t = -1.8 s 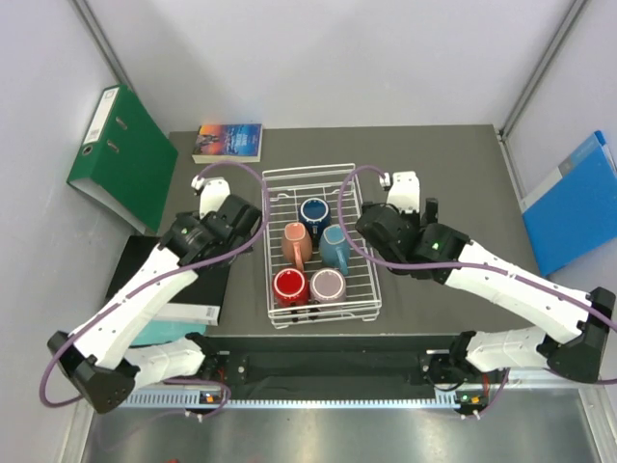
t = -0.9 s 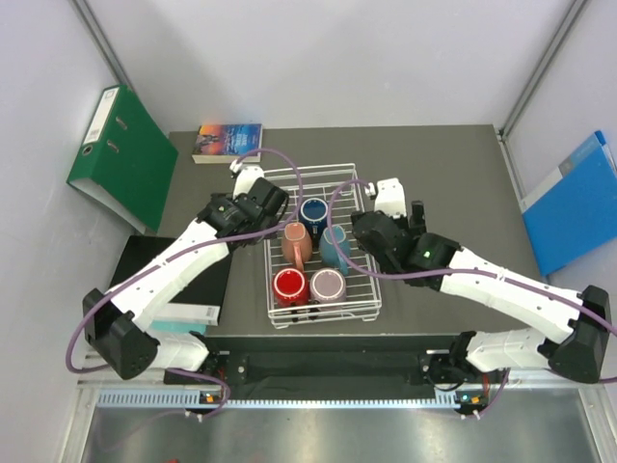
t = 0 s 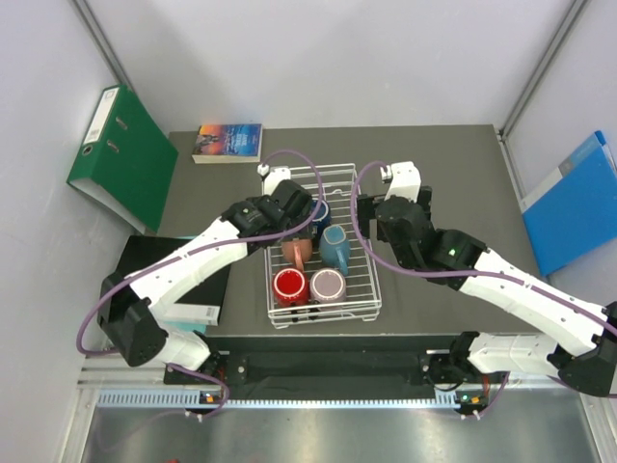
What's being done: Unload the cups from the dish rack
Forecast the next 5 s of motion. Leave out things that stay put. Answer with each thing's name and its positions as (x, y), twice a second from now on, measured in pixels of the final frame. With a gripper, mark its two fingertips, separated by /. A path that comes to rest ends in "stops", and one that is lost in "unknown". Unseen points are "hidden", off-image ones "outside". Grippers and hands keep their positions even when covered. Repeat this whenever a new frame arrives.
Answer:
salmon pink floral mug: (297, 244) (297, 244) (296, 244) (294, 244) (292, 233) (303, 208) (320, 187) (334, 177) (341, 181) (348, 185) (359, 185)
robot's left gripper: (268, 231)/(304, 228) (273, 240)/(307, 238) (276, 243)/(309, 241) (279, 243)/(305, 241) (274, 232)/(302, 231) (278, 195)/(308, 192) (301, 191)/(323, 183) (338, 175)/(339, 163) (342, 183)/(335, 175) (355, 196)/(350, 187) (354, 190)/(352, 176)
robot's right gripper: (366, 213)/(405, 207) (366, 213)/(405, 207) (367, 218)/(406, 212) (368, 221)/(407, 214) (369, 222)/(408, 215) (374, 197)/(414, 196) (368, 182)/(399, 184) (369, 180)/(390, 185) (371, 171)/(386, 177) (359, 178)/(364, 179) (368, 182)/(368, 182)

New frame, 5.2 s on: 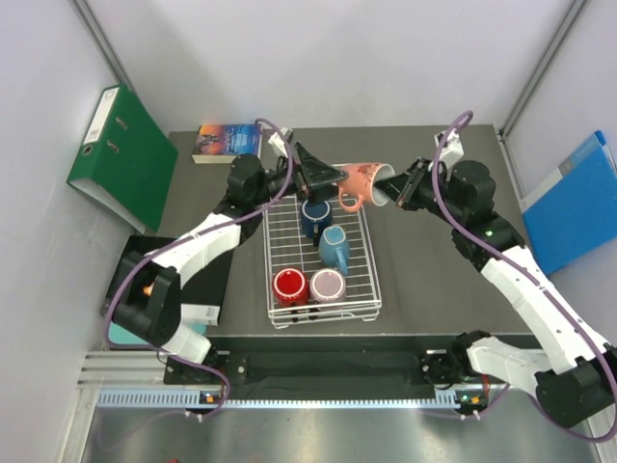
salmon pink floral mug: (363, 184) (409, 140) (439, 140) (468, 156) (473, 167) (475, 174) (476, 175) (476, 175) (476, 175) hidden (476, 175)
robot's left gripper: (342, 188)/(346, 173) (277, 203)/(299, 183) (251, 229)/(280, 211) (244, 239)/(275, 223) (249, 245)/(279, 229) (252, 248)/(281, 231) (256, 250)/(286, 234) (256, 249)/(287, 234) (258, 236)/(290, 224) (301, 234)/(335, 226) (320, 237)/(353, 227)
robot's right gripper: (377, 183)/(378, 183) (430, 142)/(431, 142) (453, 142)/(454, 143) (479, 171)/(480, 171) (488, 178)/(489, 178) (488, 184)/(489, 185) (479, 179)/(487, 186) (485, 153)/(496, 164) (407, 135)/(441, 149) (397, 182)/(433, 192) (407, 194)/(443, 204)

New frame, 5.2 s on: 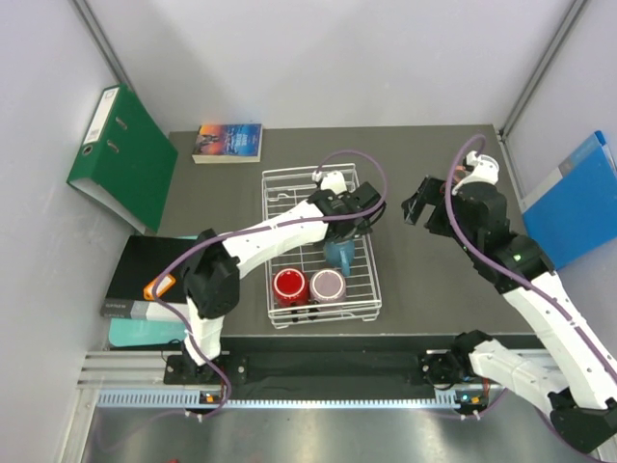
light blue floral mug: (338, 248) (337, 251) (337, 249) (339, 232) (332, 218) (329, 228) (329, 238) (333, 241) (339, 246) (345, 251) (344, 259)
robot's left gripper: (323, 238)/(356, 228) (320, 249)/(349, 240) (319, 250)/(348, 244) (327, 217)/(359, 213) (312, 211)/(337, 203) (319, 219)/(337, 209) (316, 236)/(336, 225) (321, 237)/(340, 226) (320, 237)/(340, 227) (326, 233)/(343, 223) (336, 223)/(336, 223)
robot's right gripper: (405, 203)/(440, 211) (403, 208)/(438, 214) (405, 210)/(439, 216) (410, 207)/(444, 215) (394, 208)/(427, 214) (377, 213)/(406, 217) (358, 225)/(383, 226) (342, 227)/(361, 227) (338, 228)/(357, 228) (348, 227)/(369, 228) (350, 228)/(372, 230)

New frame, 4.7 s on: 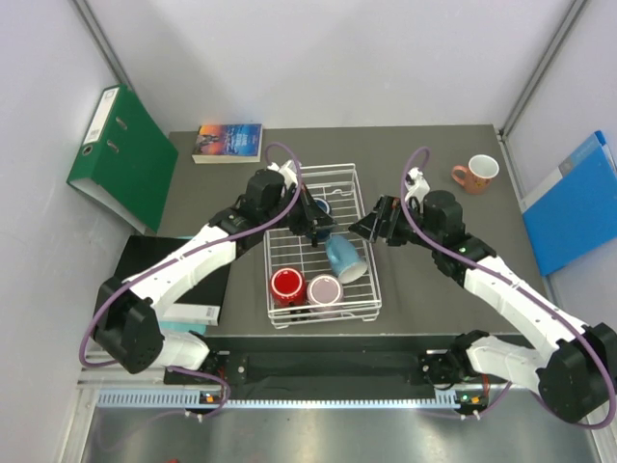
light blue floral mug: (345, 258) (342, 259) (338, 259) (333, 258) (330, 258) stops
robot's left gripper: (336, 223)/(336, 223) (336, 223)/(336, 223) (334, 226)/(335, 225) (323, 231)/(333, 227) (310, 232)/(321, 228) (282, 223)/(294, 217) (274, 235)/(286, 229) (264, 234)/(276, 226) (260, 236)/(272, 228) (260, 241)/(272, 233) (261, 244)/(273, 236)
robot's right gripper: (350, 227)/(371, 229) (351, 227)/(373, 229) (354, 228)/(377, 230) (356, 235)/(377, 236) (339, 259)/(354, 262) (313, 264)/(327, 269) (333, 257)/(349, 266) (324, 259)/(339, 273) (309, 246)/(320, 256) (321, 249)/(331, 257) (316, 247)/(317, 247)

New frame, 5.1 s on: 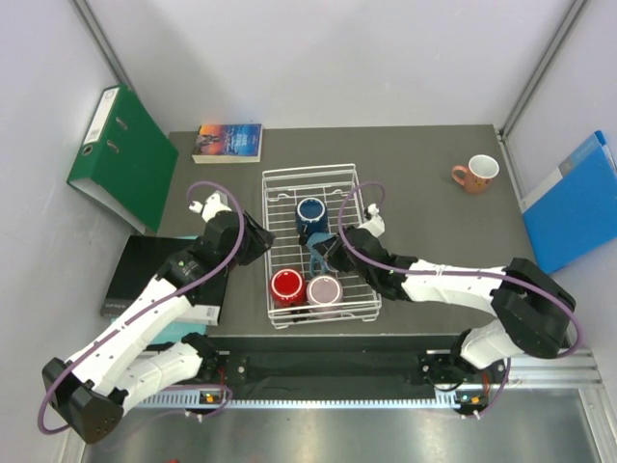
light blue floral mug: (328, 254) (367, 249) (408, 212) (445, 212) (473, 206) (468, 200) (469, 218) (478, 217) (478, 211) stops
robot's left gripper: (261, 244)/(273, 236) (264, 243)/(276, 235) (282, 237)/(294, 231) (298, 232)/(310, 227) (301, 233)/(313, 227) (284, 237)/(295, 230) (277, 239)/(288, 232) (279, 243)/(289, 236) (280, 245)/(291, 239) (280, 235)/(291, 229) (272, 214)/(306, 210)
robot's right gripper: (316, 247)/(318, 248) (355, 243)/(358, 244) (393, 204)/(396, 204) (427, 206)/(430, 207) (458, 200)/(460, 201) (456, 190)/(458, 192) (461, 209)/(462, 211) (469, 208)/(470, 210) (468, 190)/(474, 200) (463, 162)/(472, 176) (407, 204)/(441, 213)

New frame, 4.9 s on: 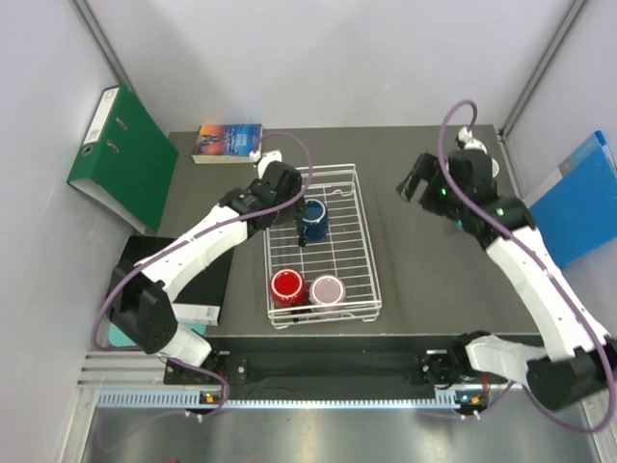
dark blue mug: (311, 219) (311, 219) (311, 219) (310, 219) (310, 220) (317, 215) (332, 216) (343, 220) (348, 211) (371, 198) (401, 156)
robot's left gripper: (277, 215)/(302, 210) (282, 213)/(315, 217) (298, 204)/(329, 210) (299, 208)/(329, 215) (298, 210)/(327, 215) (303, 197)/(333, 198) (322, 222)/(337, 207) (335, 211)/(342, 195) (348, 210)/(352, 193) (320, 185)/(334, 170) (278, 216)/(299, 194)
robot's right gripper: (401, 188)/(432, 200) (405, 219)/(439, 223) (401, 228)/(433, 230) (399, 230)/(431, 232) (402, 230)/(435, 232) (400, 225)/(432, 231) (374, 228)/(394, 231) (357, 218)/(370, 221) (340, 211)/(340, 211) (357, 198)/(360, 199) (387, 143)/(388, 143)

